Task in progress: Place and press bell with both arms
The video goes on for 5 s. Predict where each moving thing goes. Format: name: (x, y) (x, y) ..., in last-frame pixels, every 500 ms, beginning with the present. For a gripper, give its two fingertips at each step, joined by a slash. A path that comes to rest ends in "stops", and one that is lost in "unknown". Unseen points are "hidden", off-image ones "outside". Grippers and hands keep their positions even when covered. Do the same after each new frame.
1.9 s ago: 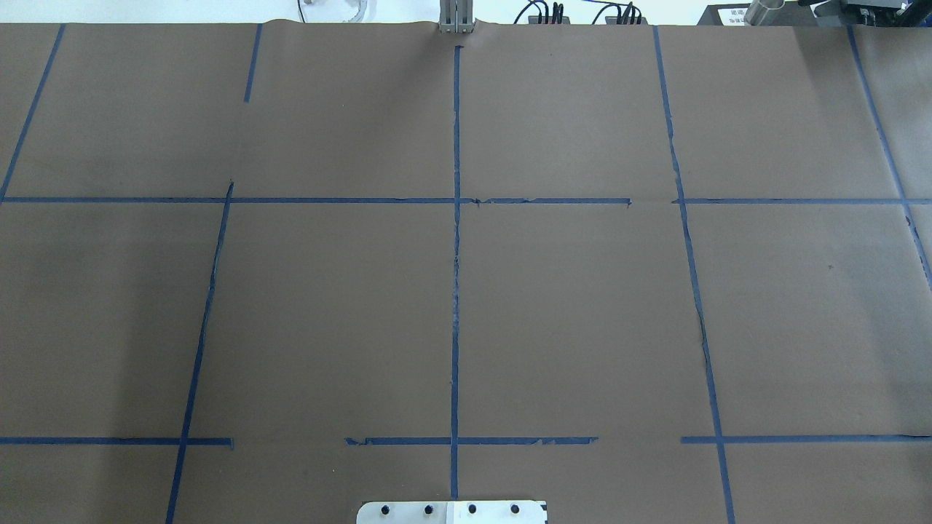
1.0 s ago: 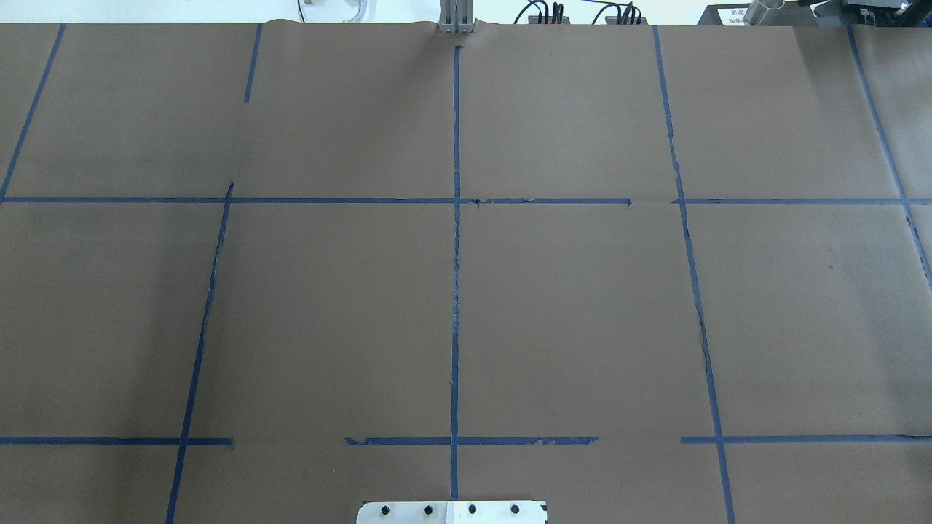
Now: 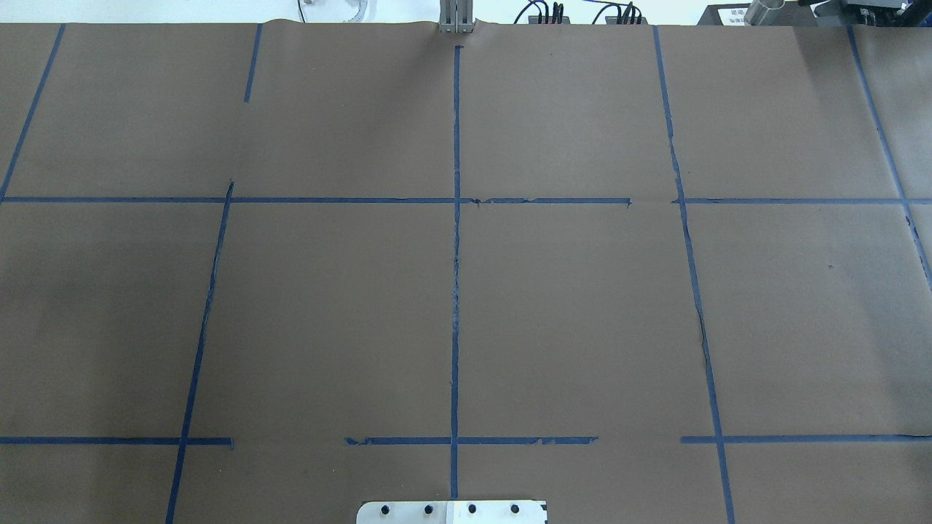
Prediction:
light blue call bell: hidden hidden hidden hidden hidden hidden hidden (30, 327) (137, 267) (262, 229) (388, 213)
robot's left gripper: outside outside outside outside outside outside outside (19, 326)/(52, 333) (118, 258)/(152, 262) (251, 233)/(289, 232) (372, 217)/(410, 212)

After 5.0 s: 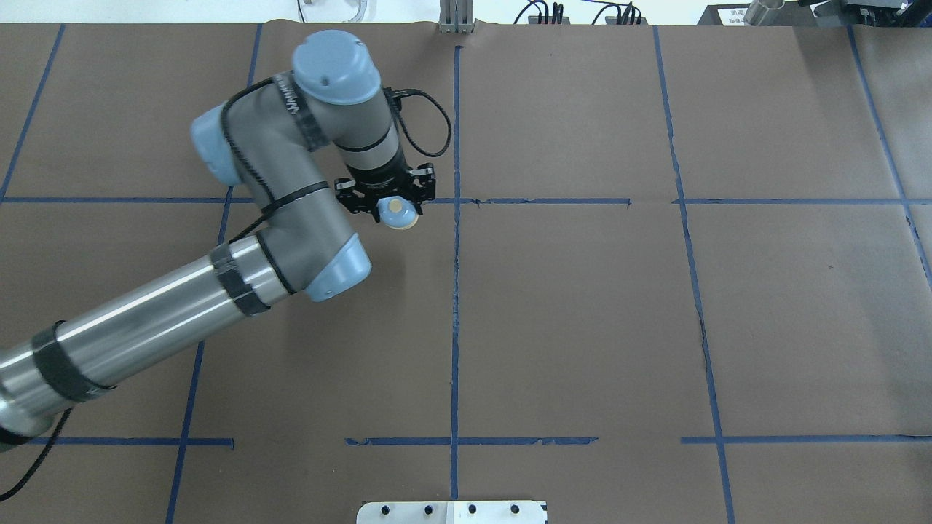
light blue call bell: (398, 211) (442, 206) (456, 208) stops
robot's left gripper: (380, 216)/(417, 210) (429, 209)/(464, 202) (440, 213)/(475, 207) (438, 211)/(488, 202) (406, 176)/(459, 167) (272, 165)/(328, 170) (64, 148)/(120, 168) outside outside outside outside
robot's right gripper: outside outside outside outside outside outside outside outside outside (715, 201)/(769, 193) (505, 207)/(561, 207)

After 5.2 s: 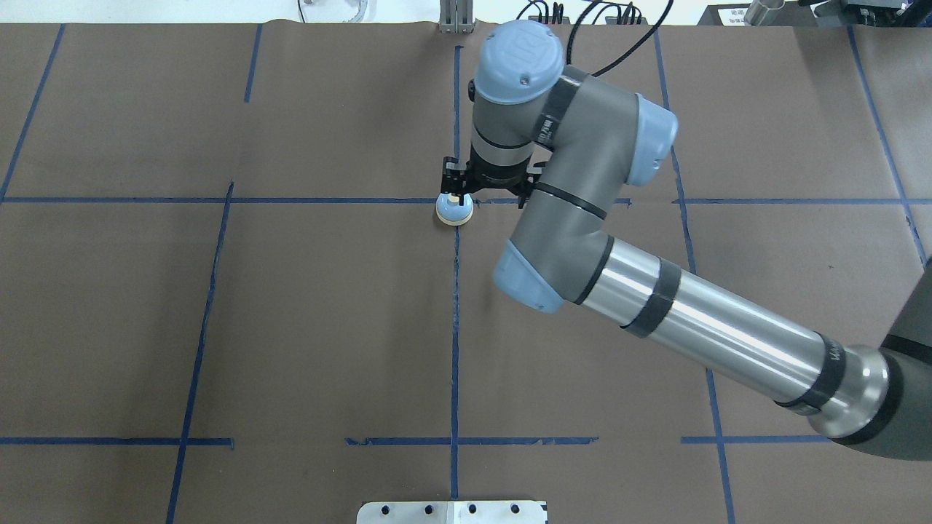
robot's right gripper: (464, 200)/(518, 203) (434, 183)/(456, 185) (447, 190)/(447, 190) (445, 195)/(445, 195) (450, 201)/(450, 201) (442, 180)/(442, 180) (456, 141)/(491, 144) (600, 112)/(655, 105) (812, 128)/(860, 110) outside outside

